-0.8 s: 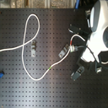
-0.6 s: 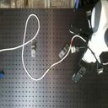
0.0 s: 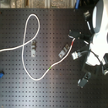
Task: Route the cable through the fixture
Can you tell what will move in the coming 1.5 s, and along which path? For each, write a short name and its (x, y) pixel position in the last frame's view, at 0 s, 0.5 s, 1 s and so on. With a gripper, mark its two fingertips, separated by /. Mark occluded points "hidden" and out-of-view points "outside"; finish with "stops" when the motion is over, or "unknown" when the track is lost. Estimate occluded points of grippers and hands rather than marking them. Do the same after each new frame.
robot gripper: (92, 46)/(91, 47) (91, 48)/(90, 50) (91, 49)/(89, 50) (90, 48)/(89, 50)

